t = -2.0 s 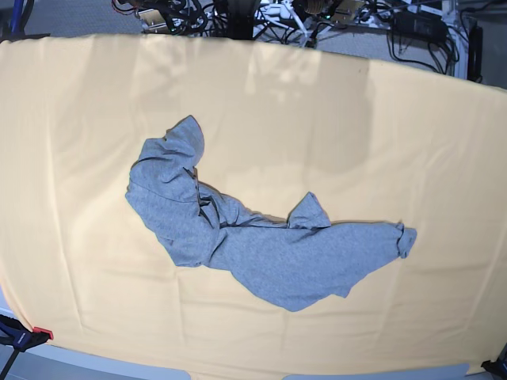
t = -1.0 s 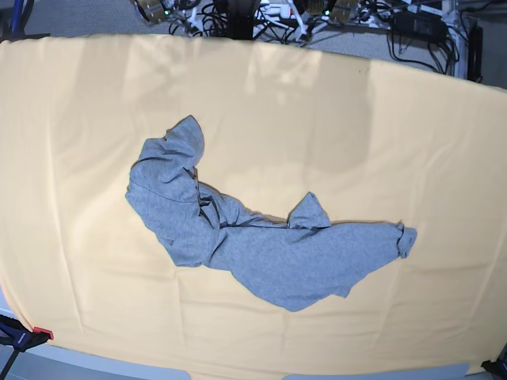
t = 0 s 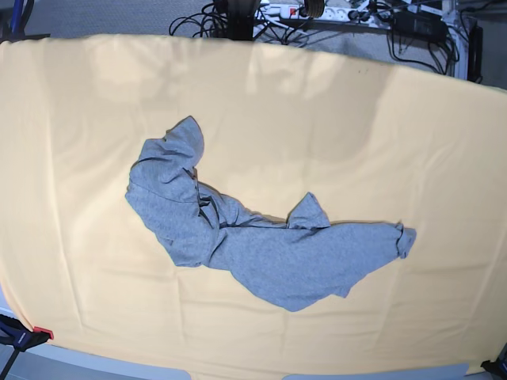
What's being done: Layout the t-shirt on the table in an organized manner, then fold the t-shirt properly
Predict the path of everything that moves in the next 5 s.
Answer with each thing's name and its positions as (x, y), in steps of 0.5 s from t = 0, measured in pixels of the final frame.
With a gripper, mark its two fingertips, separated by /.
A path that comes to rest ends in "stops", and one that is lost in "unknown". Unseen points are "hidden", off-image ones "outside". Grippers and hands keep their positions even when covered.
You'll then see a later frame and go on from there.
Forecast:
robot's left gripper: outside outside (379, 65)/(378, 65) (393, 137)/(393, 137) (426, 171)/(426, 171) (408, 186)/(408, 185) (394, 193)/(393, 193) (391, 193)/(391, 193) (374, 193)/(373, 192) (374, 193)/(373, 192) (367, 223)/(367, 222)
robot's right gripper: outside outside (103, 32)/(102, 33) (94, 117)/(93, 117) (107, 168)/(106, 169) (127, 193)/(107, 199) (120, 208)/(94, 207) (143, 187)/(124, 188) (145, 185)/(128, 188) (145, 188)/(136, 189) (147, 189)/(145, 190)

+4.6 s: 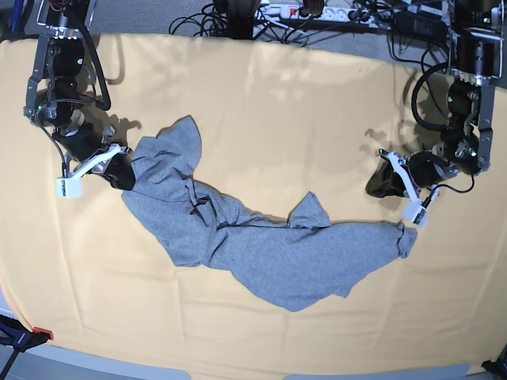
grey t-shirt: (256, 232) (257, 232) (257, 231) (257, 231) (257, 231) (257, 231) (247, 226) (239, 214) (241, 212) (255, 212) (249, 261)
robot's left gripper: (374, 193)/(373, 193) (363, 228)/(355, 225) (331, 226)/(306, 226) (315, 219)/(290, 219) (334, 216)/(315, 219) (307, 210)/(306, 210) (328, 214)/(326, 214) (408, 228)/(407, 226) (429, 234)/(428, 233) (418, 177)/(418, 175) (411, 190)/(410, 189)
robot's right gripper: (138, 190)/(137, 190) (147, 187)/(146, 187) (147, 185)/(146, 185) (146, 182)/(145, 183) (146, 182)/(145, 183) (146, 182)/(145, 183) (111, 193)/(110, 193) (64, 203)/(62, 204) (60, 197)/(58, 198) (69, 171)/(68, 171) (90, 178)/(88, 179)

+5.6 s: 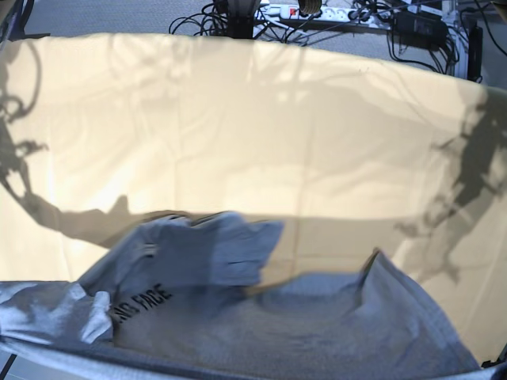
grey t-shirt: (242, 321) (244, 271) (247, 221) (246, 199) (245, 183) (245, 174) (245, 174) (245, 174) (244, 177) (257, 174) (273, 169)
robot's left gripper: outside (448, 270)/(448, 268) (427, 173)/(426, 172) (443, 176)/(442, 175) (427, 138)/(426, 137) (451, 216)/(434, 192) (471, 226)/(451, 215) (466, 223)/(447, 213) (466, 223)/(447, 213) stops
robot's right gripper: outside (41, 223)/(40, 225) (61, 162)/(60, 164) (70, 134)/(69, 136) (70, 105)/(68, 106) (62, 155)/(44, 179) (65, 232)/(40, 243) (89, 253)/(76, 244) (135, 232)/(131, 230) (135, 230)/(133, 231) (188, 129)/(172, 153)

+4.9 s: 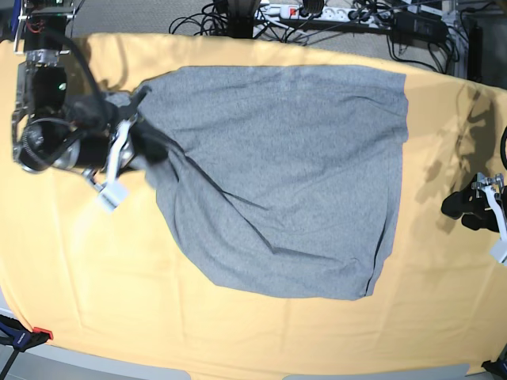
grey t-shirt: (273, 169) (275, 169) (275, 169) (276, 168) (281, 165) (283, 165) (283, 165) (281, 166) (278, 168) (260, 175) (252, 181)
robot's right gripper: (168, 158)/(163, 164) (213, 121)/(198, 157) (156, 204)/(155, 205) (169, 164)/(168, 165) (227, 154)/(227, 155) (212, 166)/(188, 199) (205, 165)/(188, 181) (195, 186)/(193, 187) (192, 216)/(191, 217) (139, 272)/(138, 273) (109, 302)/(107, 303)

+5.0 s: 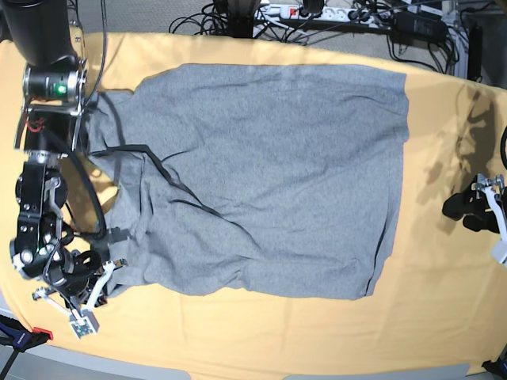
grey t-shirt: (252, 181) (246, 183) (240, 185) stops
robot's left gripper: (466, 227)/(447, 216) (458, 226)/(438, 216) (452, 226)/(432, 216) stops
robot's right gripper: (110, 304)/(109, 304) (80, 327)/(79, 327) (100, 335)/(98, 336) (81, 339)/(44, 334) (92, 257)/(68, 251) (84, 255)/(62, 242) (96, 266)/(78, 251) (83, 260)/(65, 244) (94, 262)/(78, 248) (92, 257)/(77, 247) (69, 249)/(59, 238)

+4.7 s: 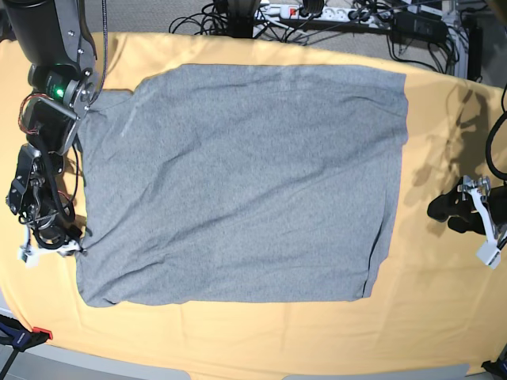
robot's right gripper: (74, 251)/(63, 241) (81, 256)/(70, 246) (104, 268)/(90, 256) (88, 260)/(87, 259) (73, 266)/(71, 265) (74, 275)/(61, 268) (72, 246)/(55, 235) (82, 253)/(68, 244) (69, 251)/(68, 251) (59, 261)/(57, 261) (32, 255)/(30, 255)

